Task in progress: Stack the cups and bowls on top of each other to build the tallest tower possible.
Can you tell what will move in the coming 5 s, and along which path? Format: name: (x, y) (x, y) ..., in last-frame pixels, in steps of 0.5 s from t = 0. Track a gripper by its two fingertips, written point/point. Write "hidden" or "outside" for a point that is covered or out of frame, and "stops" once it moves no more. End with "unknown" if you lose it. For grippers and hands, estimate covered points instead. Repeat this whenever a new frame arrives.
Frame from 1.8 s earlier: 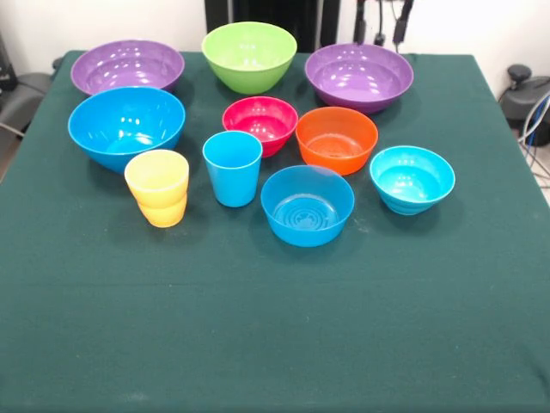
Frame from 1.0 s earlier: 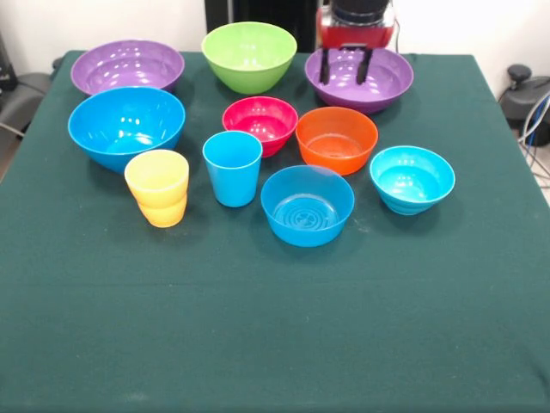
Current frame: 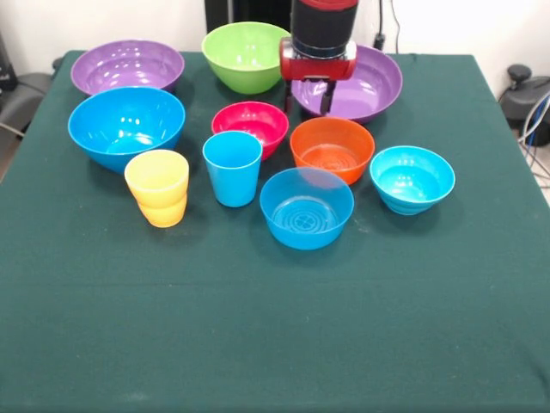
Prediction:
shallow purple bowl: (346, 83) (341, 92) (344, 95) stops
small pink bowl: (250, 131) (239, 133) stops
gripper: (323, 113)/(296, 113) (307, 114)/(280, 114) (304, 101)/(277, 100) (303, 87)/(276, 86) (298, 100)/(270, 99) (290, 117)/(260, 115) (283, 119)/(252, 117) (278, 127)/(245, 124) (279, 139)/(247, 136) (270, 142)/(239, 140) (250, 143)/(218, 140)

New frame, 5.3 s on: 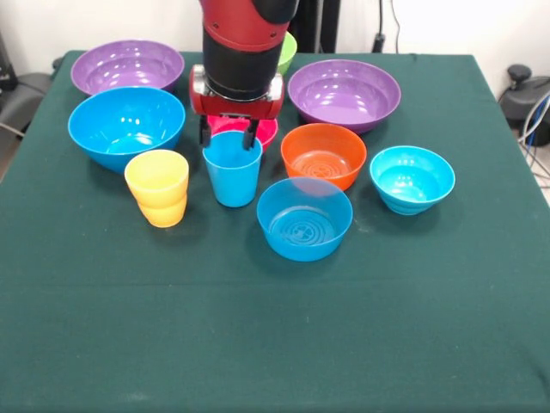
blue cup: (233, 168) (236, 168) (239, 167) (243, 166) (244, 166) (244, 167) (242, 167) (240, 168) (241, 169) (233, 169) (235, 169)
gripper: (246, 148)/(214, 145) (256, 155)/(224, 154) (260, 155)/(229, 154) (265, 151)/(234, 151) (266, 151)/(235, 150) (268, 151)/(237, 151) (263, 150)/(233, 149) (260, 150)/(229, 149) (262, 149)/(231, 149) (273, 147)/(241, 146) (280, 145)/(248, 144)

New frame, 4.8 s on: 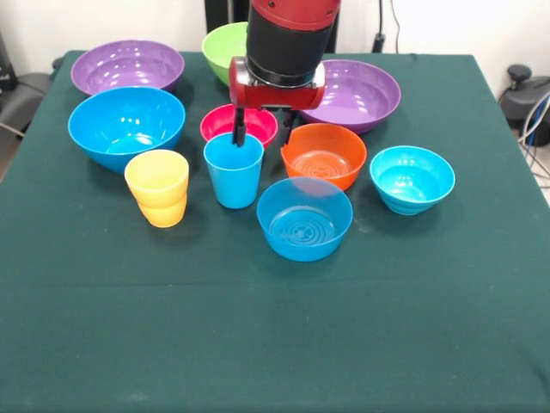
blue cup: (235, 169) (235, 169) (235, 169) (237, 169) (245, 168) (249, 167) (249, 167) (246, 167) stops
gripper: (280, 145)/(248, 144) (277, 145)/(245, 144) (263, 146)/(231, 145) (255, 149)/(224, 149) (271, 148)/(241, 148) (280, 148)/(250, 149) (280, 148)/(250, 149) (275, 148)/(245, 149) stops

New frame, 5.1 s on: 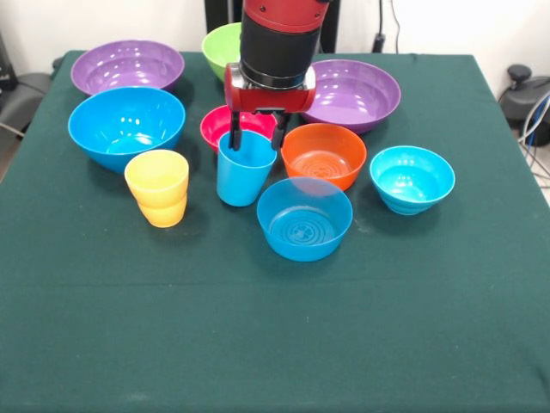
blue cup: (244, 168) (246, 168) (229, 168) (235, 169) (235, 169) (235, 169) (235, 169) (235, 169) (235, 169) (225, 169) (224, 169)
gripper: (275, 148)/(244, 149) (276, 148)/(245, 149) (278, 148)/(247, 149) (292, 147)/(262, 148) (290, 147)/(259, 147) (278, 147)/(247, 147) (279, 150)/(249, 151) (283, 154)/(253, 154) (280, 159)/(249, 160) (257, 158)/(227, 158) (258, 159)/(228, 159)

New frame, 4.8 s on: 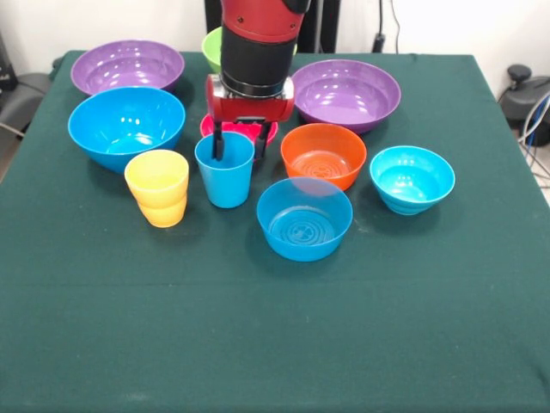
translucent blue bowl: (304, 219) (304, 219) (304, 219) (304, 219) (304, 219) (304, 219) (304, 219) (308, 219) (320, 221) stops
blue cup: (225, 169) (222, 169) (221, 167) (222, 166) (212, 172) (204, 191) (204, 212) (224, 216) (241, 224) (249, 237) (253, 251)
yellow cup: (159, 188) (159, 188) (159, 188) (159, 188) (154, 188) (130, 195) (99, 206) (85, 211) stops
gripper: (257, 158)/(227, 159) (260, 161)/(236, 162) (251, 162)/(251, 162) (251, 162)/(251, 162) (244, 169)/(244, 169) (227, 189)/(227, 189) (236, 213)/(236, 213) (257, 216)/(257, 216) (275, 226)/(275, 226) (282, 242)/(282, 242) (287, 255)/(287, 255)

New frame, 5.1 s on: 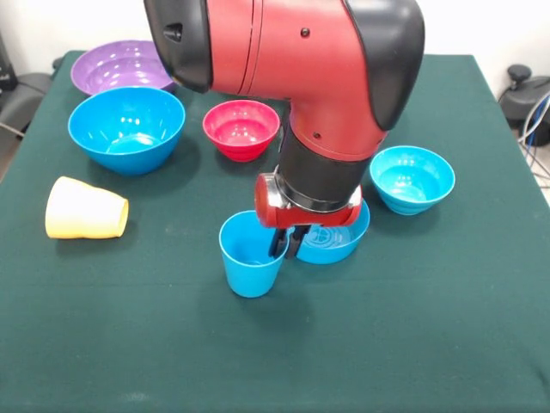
blue cup: (253, 253) (251, 262) (250, 265) stops
gripper: (287, 256)/(287, 256) (286, 265)/(286, 265) (284, 270)/(284, 270) (288, 271)/(279, 271) (302, 273)/(268, 274) (303, 276)/(270, 278) (304, 275)/(271, 276) (303, 268)/(266, 268) (306, 241)/(266, 240) (330, 201)/(293, 202) (365, 194)/(333, 197)

